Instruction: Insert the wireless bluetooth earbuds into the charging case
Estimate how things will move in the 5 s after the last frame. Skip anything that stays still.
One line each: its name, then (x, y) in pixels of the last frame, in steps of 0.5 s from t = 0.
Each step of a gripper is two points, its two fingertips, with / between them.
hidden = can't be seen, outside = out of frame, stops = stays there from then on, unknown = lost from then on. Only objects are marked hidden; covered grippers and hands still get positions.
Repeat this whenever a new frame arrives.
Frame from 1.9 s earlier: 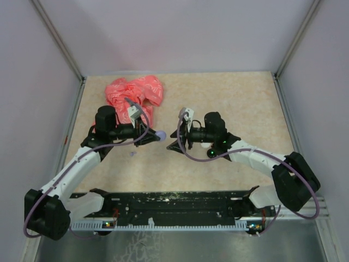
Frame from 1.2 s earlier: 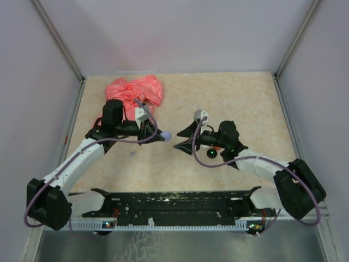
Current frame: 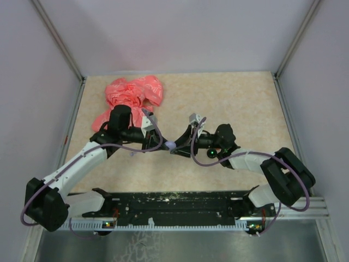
purple charging case: (170, 145) (172, 147) (172, 146) (173, 146) (173, 146) (173, 145) (177, 146) stops
robot's left gripper: (169, 145)/(169, 148) (171, 148)/(171, 150) (172, 145)/(171, 151) (170, 139)/(171, 147) (168, 135)/(170, 143) (163, 129)/(168, 138) (140, 134)/(151, 135) (130, 149)/(141, 146) (135, 148)/(145, 146) (134, 152)/(144, 150) (128, 150)/(138, 149)
robot's right gripper: (170, 151)/(170, 146) (169, 153)/(169, 149) (170, 152)/(170, 149) (170, 152)/(170, 148) (170, 152)/(170, 148) (171, 152)/(171, 148) (176, 152)/(176, 148) stops

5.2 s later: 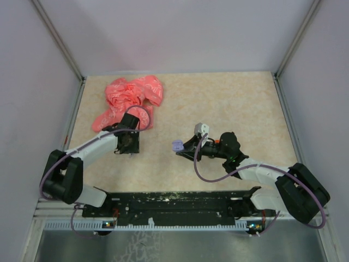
purple charging case: (178, 146) (178, 146) (177, 146) (179, 146) (181, 146) (183, 145) (187, 143) (189, 141) stops
purple earbud: (131, 155) (131, 155) (131, 155) hidden hidden hidden hidden (181, 138) hidden hidden hidden
robot's left gripper: (129, 152)/(136, 152) (130, 153)/(136, 153) (131, 154)/(135, 154) (132, 154)/(134, 154) (137, 144)/(139, 144) (156, 137)/(158, 137) (174, 136)/(175, 136) (181, 134)/(182, 134) (186, 137)/(187, 137) (188, 137)/(189, 137) (190, 138)/(191, 138)
robot's right gripper: (176, 152)/(177, 148) (176, 152)/(177, 148) (176, 152)/(176, 149) (176, 152)/(176, 149) (176, 152)/(177, 149) (180, 151)/(181, 148) (184, 147)/(185, 144) (185, 144)/(187, 141) stops

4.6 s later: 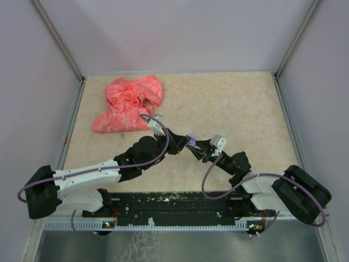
robot's left gripper: (188, 137)/(189, 137) (190, 139)/(192, 139) (185, 138)/(192, 138) (169, 138)/(182, 138) (131, 143)/(144, 139) (119, 141)/(128, 137) (119, 137)/(125, 135) (124, 135)/(125, 135) (136, 147)/(136, 147) (145, 159)/(149, 158) (143, 154)/(149, 153)

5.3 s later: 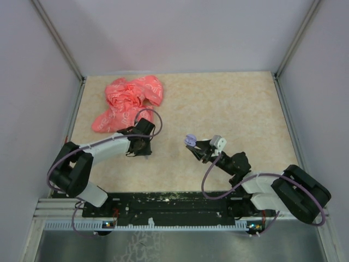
robot's left gripper: (145, 154)/(149, 154) (148, 155)/(151, 155) (149, 154)/(151, 154) (160, 138)/(161, 138) (183, 132)/(184, 133) (193, 135)/(194, 136) (194, 138)/(195, 139) (193, 139)/(195, 140) (192, 139)/(194, 140) (192, 141)/(193, 142) (193, 142)/(196, 145)

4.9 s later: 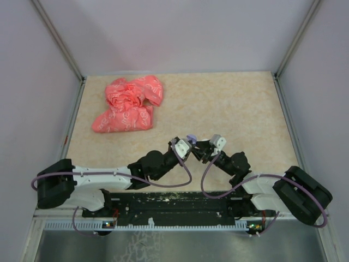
purple charging case: (191, 140) (191, 139) (191, 140) (191, 140) hidden hidden (192, 141) (192, 141) (190, 141) (188, 146) hidden
robot's left gripper: (194, 142)/(196, 145) (191, 140)/(196, 145) (185, 132)/(197, 142) (182, 133)/(194, 142) (187, 134)/(196, 140) (189, 135)/(198, 140) (188, 136)/(194, 139) (185, 135)/(193, 139) (180, 136)/(189, 140) (177, 133)/(189, 140) (186, 141)/(194, 148)
robot's right gripper: (187, 144)/(189, 141) (187, 144)/(190, 141) (187, 144)/(190, 141) (187, 144)/(190, 141) (187, 144)/(189, 141) (187, 144)/(189, 141) (187, 144)/(189, 141) (187, 144)/(189, 141) (187, 144)/(189, 141) (183, 150)/(185, 146) (182, 151)/(184, 147)

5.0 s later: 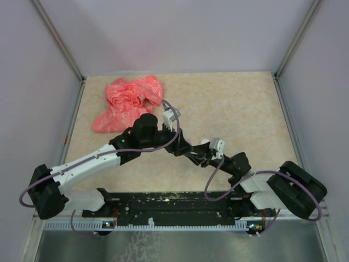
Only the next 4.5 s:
purple charging case: hidden hidden (187, 146) (201, 143) (222, 148) (219, 151) (219, 153) stops
robot's left gripper: (186, 142)/(194, 148) (186, 143)/(192, 150) (170, 134)/(180, 140) (133, 132)/(151, 135) (123, 136)/(141, 138) (119, 136)/(137, 137) (117, 135)/(135, 136) (114, 135)/(133, 135) (104, 135)/(121, 135) (100, 136)/(118, 138)
robot's right gripper: (182, 151)/(184, 147) (181, 151)/(182, 147) (181, 147)/(183, 144) (200, 147)/(202, 146) (221, 154)/(224, 155) (216, 156)/(219, 157) (216, 156)/(222, 157) (218, 148)/(230, 152) (236, 129)/(253, 129) (240, 134)/(258, 134)

